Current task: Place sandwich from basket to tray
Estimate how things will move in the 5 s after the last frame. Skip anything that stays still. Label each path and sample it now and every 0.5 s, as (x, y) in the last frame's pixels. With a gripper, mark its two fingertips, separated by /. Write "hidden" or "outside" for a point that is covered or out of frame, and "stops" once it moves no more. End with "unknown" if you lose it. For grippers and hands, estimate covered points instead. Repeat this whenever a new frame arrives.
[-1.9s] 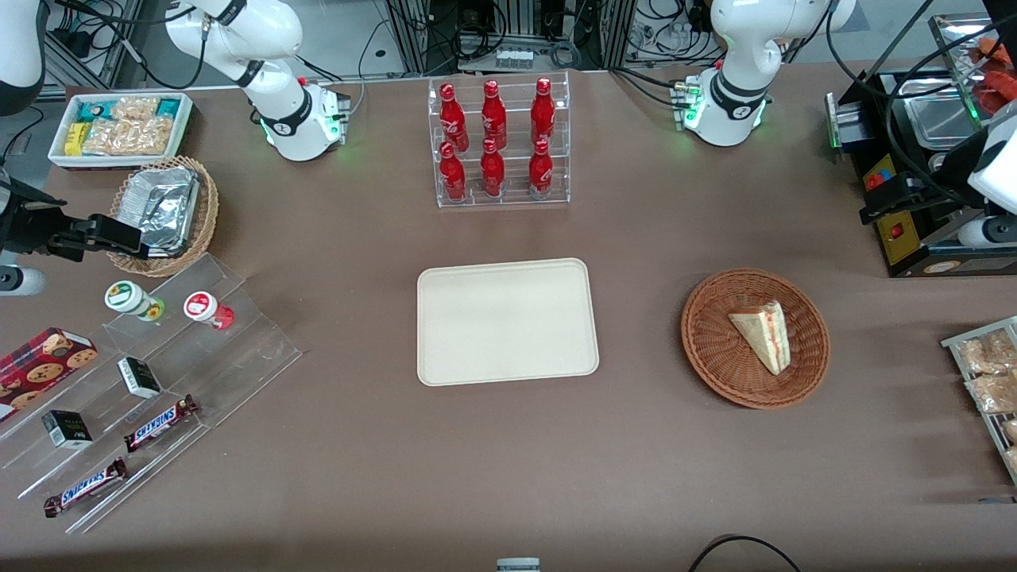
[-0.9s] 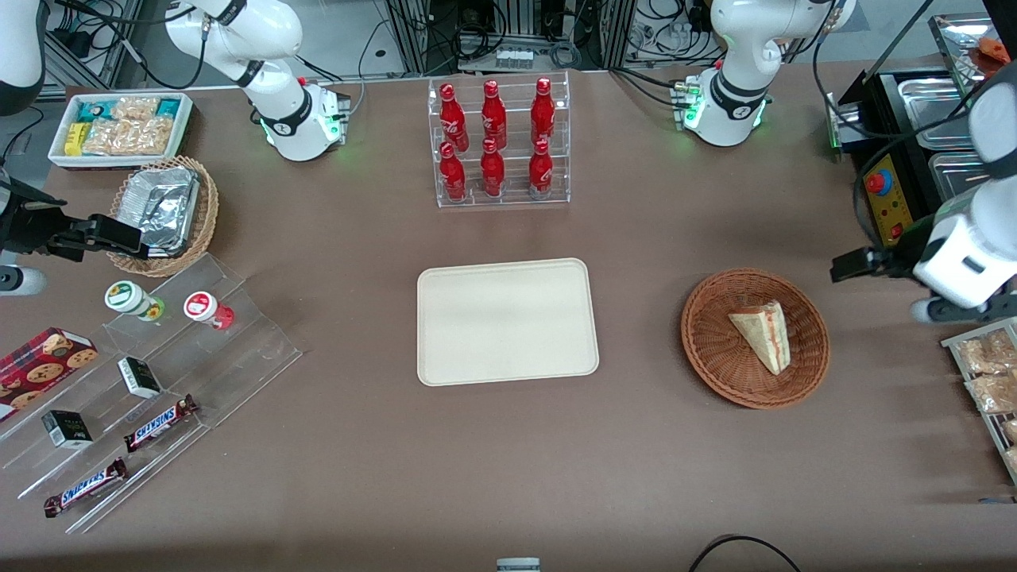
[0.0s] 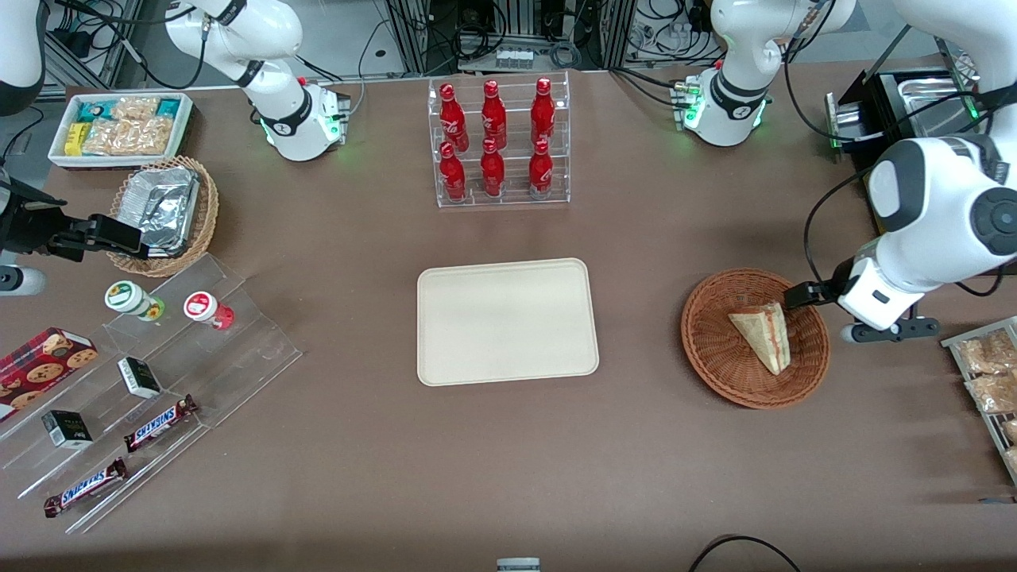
wedge sandwich: (764, 334) (764, 334) (764, 334) (764, 334) (764, 334) (764, 334) (760, 332) (736, 328) (677, 334) (602, 340) (543, 339)
gripper: (789, 306)/(838, 300) (776, 305)/(819, 293) (771, 323)/(807, 301) (752, 329)/(787, 309) (748, 330)/(783, 310) (755, 327)/(770, 318) (760, 319)/(767, 315) (735, 312)/(742, 309) (676, 312)/(684, 311) (600, 315)/(607, 315) (538, 316)/(545, 315)

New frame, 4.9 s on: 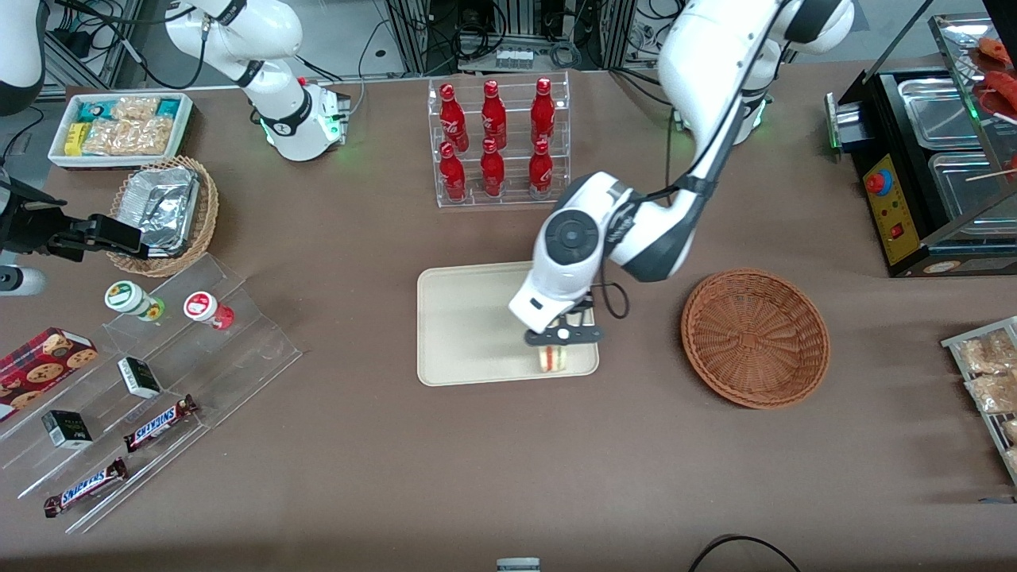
wedge sandwich: (550, 340) (520, 337) (514, 333) stops
gripper: (549, 316)/(556, 316) (515, 318)/(522, 318) (512, 311)/(518, 311) (508, 310)/(515, 310) (507, 309)/(513, 308) (500, 309)/(521, 307) (483, 310)/(525, 305) (481, 307)/(525, 302) (483, 304)/(532, 299) (581, 307)/(636, 302) (687, 311)/(744, 310)

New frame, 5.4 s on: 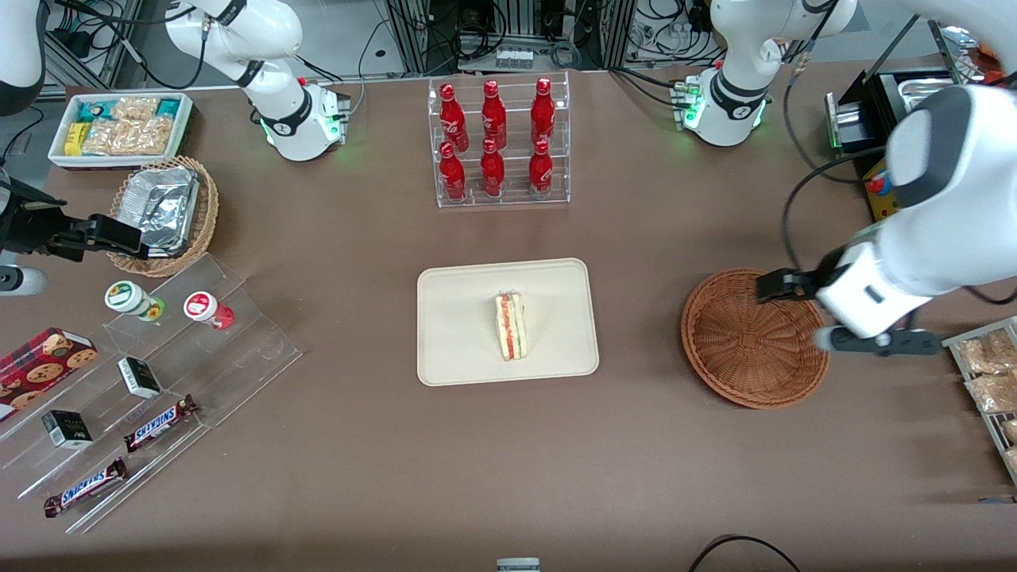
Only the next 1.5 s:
gripper: (759, 298)/(818, 301) (792, 272)/(851, 273) (816, 230)/(876, 233) (839, 178)/(901, 181)

